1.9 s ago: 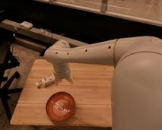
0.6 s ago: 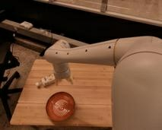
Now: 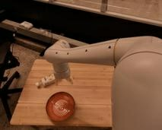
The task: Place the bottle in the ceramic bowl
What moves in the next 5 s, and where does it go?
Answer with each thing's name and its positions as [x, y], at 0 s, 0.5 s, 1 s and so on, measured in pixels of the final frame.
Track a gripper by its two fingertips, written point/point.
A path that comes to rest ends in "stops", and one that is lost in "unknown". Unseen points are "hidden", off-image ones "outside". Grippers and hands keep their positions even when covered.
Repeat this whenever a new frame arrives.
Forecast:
small white bottle: [49, 80] [49, 80] [49, 80] [49, 80] [49, 80] [49, 80] [49, 80] [49, 80] [49, 80] [48, 79] [46, 79]
robot's right gripper: [57, 86]/[73, 84] [57, 86]/[73, 84] [59, 82]/[73, 78] [62, 73]/[74, 67] [61, 76]/[71, 69] [58, 78]/[69, 72] [55, 80]/[65, 73] [54, 83]/[64, 75] [52, 85]/[61, 76] [49, 84]/[58, 75] [48, 82]/[57, 73]

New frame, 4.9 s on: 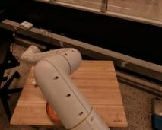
robot's right gripper: [48, 82]/[57, 73] [49, 80]/[58, 71] [49, 78]/[58, 70] [47, 75]/[56, 67] [45, 73]/[55, 65] [41, 76]/[51, 68] [37, 78]/[47, 70] [35, 80]/[45, 71] [38, 80]/[48, 72] [42, 79]/[52, 72] [48, 74]/[51, 73]

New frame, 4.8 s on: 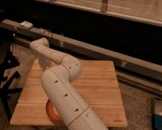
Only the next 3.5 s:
small white bottle: hidden hidden hidden [63, 81] [62, 88] [62, 95] [62, 100] [64, 105]
robot's right gripper: [46, 76]/[51, 73] [50, 73]/[51, 73] [55, 75]/[56, 75] [62, 81]/[63, 80] [62, 88]/[63, 87] [61, 93]/[62, 93] [59, 101]/[64, 99] [56, 106]/[71, 100]

